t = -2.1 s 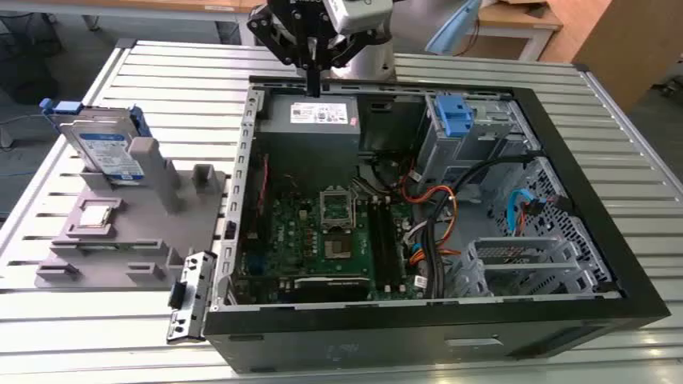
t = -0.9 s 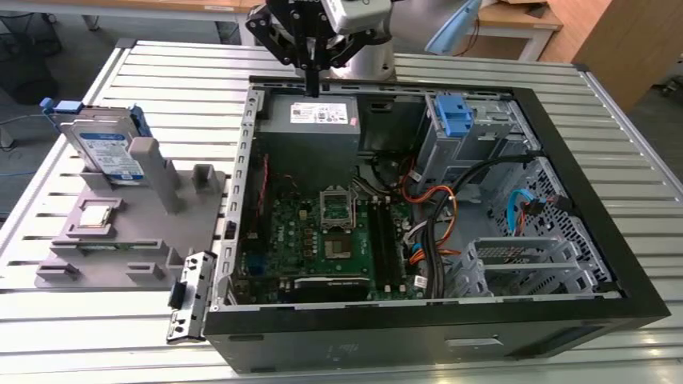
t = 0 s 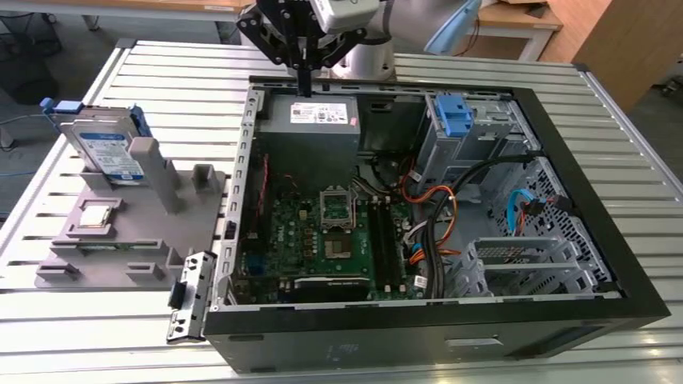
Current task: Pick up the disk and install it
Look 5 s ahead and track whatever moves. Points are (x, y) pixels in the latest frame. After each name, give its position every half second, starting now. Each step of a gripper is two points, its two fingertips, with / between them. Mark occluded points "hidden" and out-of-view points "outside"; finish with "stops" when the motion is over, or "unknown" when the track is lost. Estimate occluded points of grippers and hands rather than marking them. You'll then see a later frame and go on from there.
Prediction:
gripper: (308, 93)/(307, 93) (305, 93)/(304, 93) (305, 93)/(304, 93) (303, 93)/(302, 93) (303, 93)/(302, 93) (303, 93)/(302, 93) (303, 93)/(302, 93) (299, 93)/(299, 93) (296, 92)/(295, 92) stops

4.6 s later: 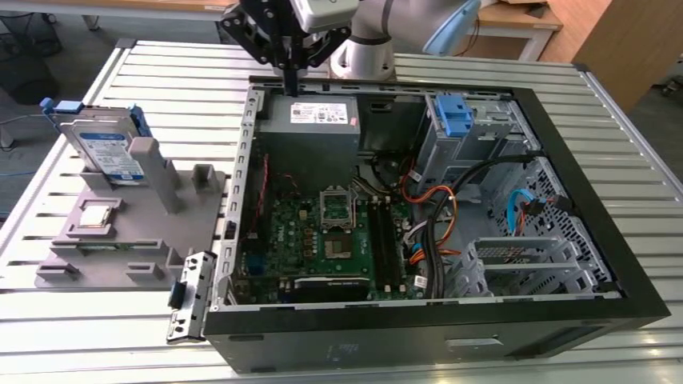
gripper: (295, 92)/(294, 92) (292, 92)/(292, 92) (290, 92)/(290, 92) (287, 92)/(286, 92) (283, 92)/(282, 92) (278, 92)/(278, 92) (273, 92)/(272, 92) (266, 92)/(265, 92) (254, 91)/(253, 91) (240, 91)/(240, 91) (225, 91)/(225, 91)

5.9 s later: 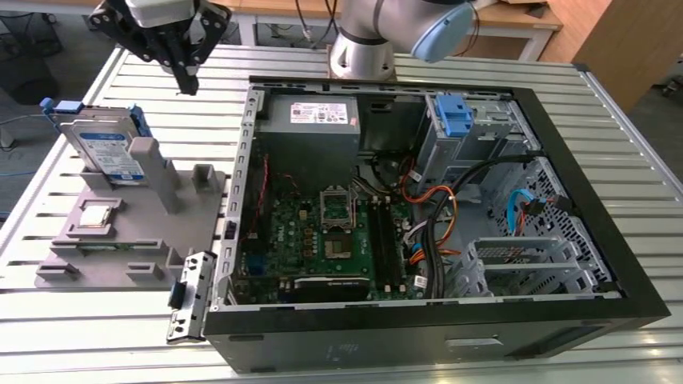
gripper: (195, 91)/(194, 90) (180, 90)/(179, 90) (170, 90)/(170, 90) (170, 90)/(169, 90) (168, 90)/(167, 90) (166, 90)/(166, 90) (161, 90)/(161, 90) (159, 89)/(158, 89) (157, 89)/(156, 88) stops

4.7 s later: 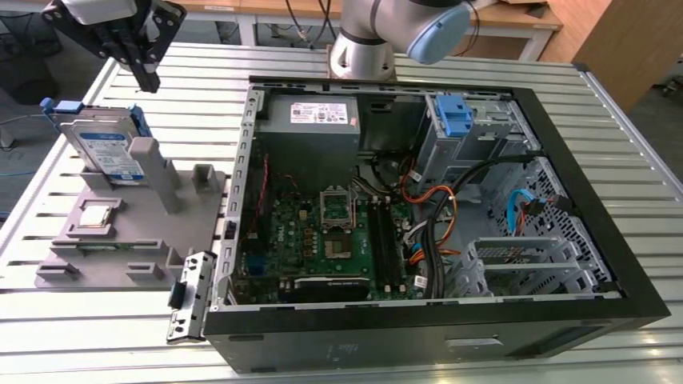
gripper: (154, 88)/(154, 88) (151, 88)/(150, 88) (146, 88)/(146, 88) (143, 88)/(142, 88) (142, 88)/(142, 88) (139, 88)/(139, 88) (139, 89)/(138, 89) (132, 90)/(131, 90) (125, 93)/(125, 93) stops

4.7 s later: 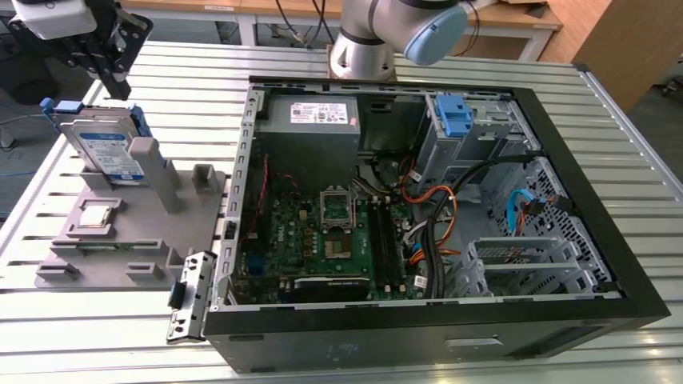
gripper: (125, 96)/(124, 96) (123, 97)/(123, 97) (122, 97)/(122, 97) (121, 98)/(120, 98) (115, 98)/(114, 98) (109, 99)/(108, 99) (105, 101)/(105, 101) (105, 103)/(104, 103) (103, 104)/(102, 104) (98, 105)/(98, 105) (94, 106)/(94, 106)

